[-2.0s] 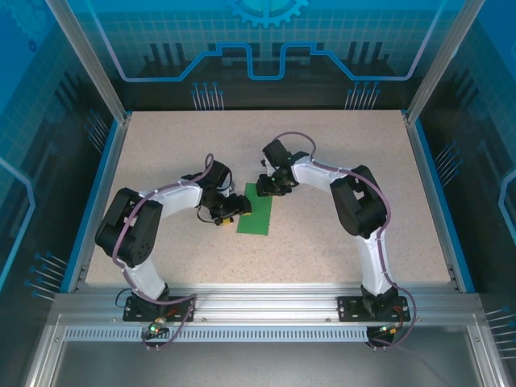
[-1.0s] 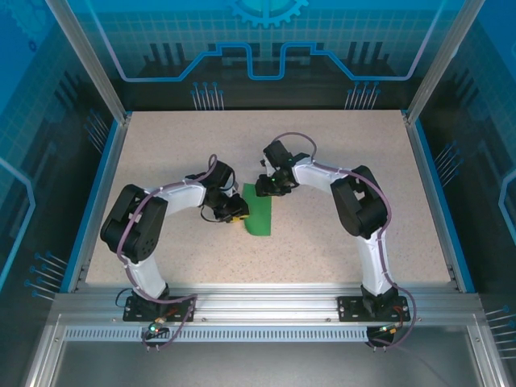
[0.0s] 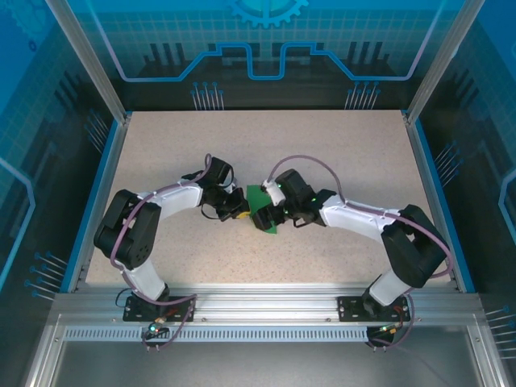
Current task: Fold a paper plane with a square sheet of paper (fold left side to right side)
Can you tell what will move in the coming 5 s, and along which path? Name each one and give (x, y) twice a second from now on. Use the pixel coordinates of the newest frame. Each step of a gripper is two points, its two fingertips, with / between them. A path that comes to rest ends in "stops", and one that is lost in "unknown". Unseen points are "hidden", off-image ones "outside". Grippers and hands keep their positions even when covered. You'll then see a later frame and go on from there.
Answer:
robot's left gripper: (249, 213)/(249, 213) (249, 213)/(249, 213) (242, 215)/(248, 211) (246, 198)/(249, 196) (261, 199)/(262, 199) stops
robot's right gripper: (256, 219)/(273, 209) (251, 226)/(260, 219) (255, 223)/(255, 223) (256, 225)/(256, 225) (256, 225)/(256, 225) (261, 223)/(261, 223) (268, 218)/(268, 218) stops

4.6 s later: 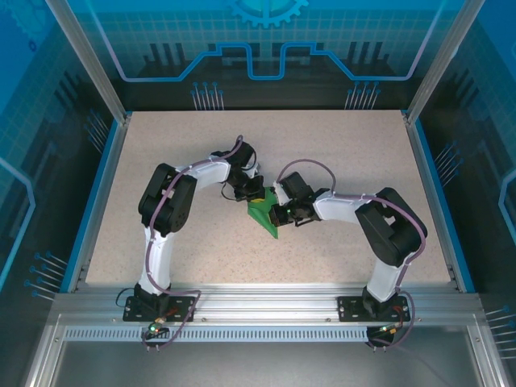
robot's left gripper: (263, 201)/(263, 201) (263, 201)/(263, 201) (263, 201)/(263, 201) (263, 201)/(263, 201) (263, 201)/(263, 201) (259, 196)/(262, 195) (252, 195)/(253, 195) (260, 209)/(260, 209) (258, 216)/(258, 216) stops

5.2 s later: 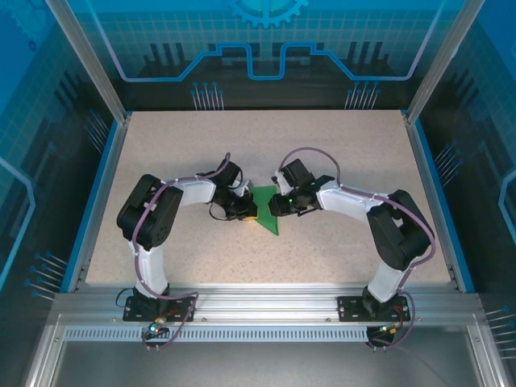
robot's right gripper: (272, 210)/(278, 209) (266, 223)/(267, 223) (264, 225)/(265, 225) (267, 229)/(268, 229) (269, 230)/(270, 230) (273, 234)/(274, 234) (275, 236)/(276, 236) (283, 242)/(283, 242) (271, 228)/(272, 228) (273, 232)/(273, 232) (273, 232)/(273, 232)

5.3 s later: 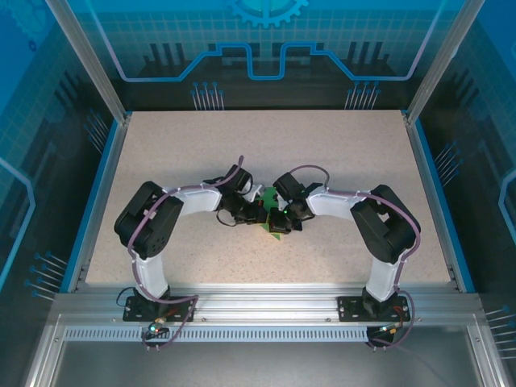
robot's left gripper: (267, 223)/(267, 223) (264, 224)/(264, 224) (263, 225)/(263, 225) (253, 218)/(253, 218) (244, 211)/(244, 211) (233, 199)/(239, 198) (236, 211)/(245, 205) (244, 218)/(253, 211) (251, 215)/(255, 212) (254, 207)/(256, 205) (248, 212)/(254, 208)
robot's right gripper: (273, 232)/(273, 232) (273, 232)/(273, 232) (273, 232)/(273, 232) (273, 232)/(273, 232) (273, 232)/(273, 232) (273, 223)/(281, 223) (273, 214)/(286, 212) (275, 216)/(286, 214) (279, 214)/(292, 212) (265, 230)/(278, 224) (263, 227)/(277, 219)

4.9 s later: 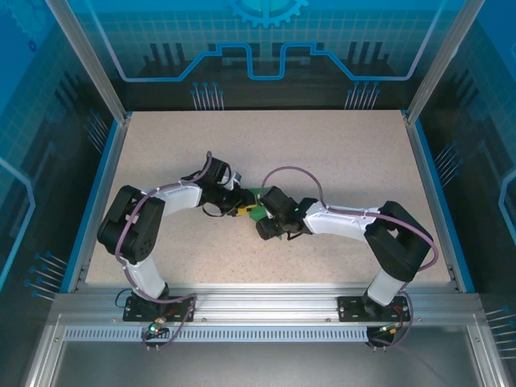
robot's left gripper: (250, 210)/(256, 206) (247, 216)/(254, 212) (250, 214)/(255, 211) (253, 211)/(256, 208) (256, 208)/(259, 206) (256, 207)/(260, 204) (244, 200)/(253, 193) (249, 210)/(255, 206) (256, 211)/(263, 207) stops

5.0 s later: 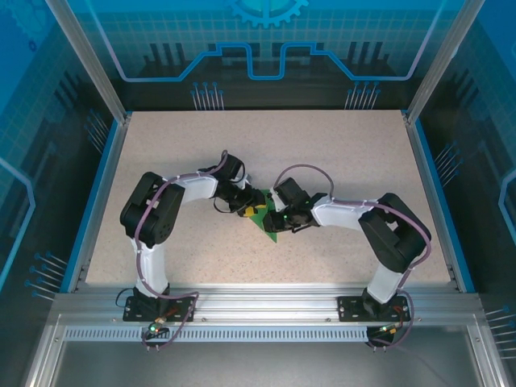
robot's left gripper: (257, 213)/(265, 208) (257, 213)/(265, 208) (257, 213)/(265, 208) (257, 213)/(265, 208) (257, 213)/(265, 207) (257, 213)/(265, 207) (258, 211)/(263, 207) (269, 203)/(269, 203) (268, 208)/(268, 208) stops
robot's right gripper: (266, 226)/(271, 225) (269, 213)/(277, 213) (267, 214)/(270, 214) (272, 216)/(273, 216) (275, 216)/(276, 216) (276, 216)/(277, 216) (277, 216)/(277, 216) (277, 216)/(277, 216) (277, 216)/(277, 216) (278, 216)/(278, 216) (279, 210)/(283, 211)

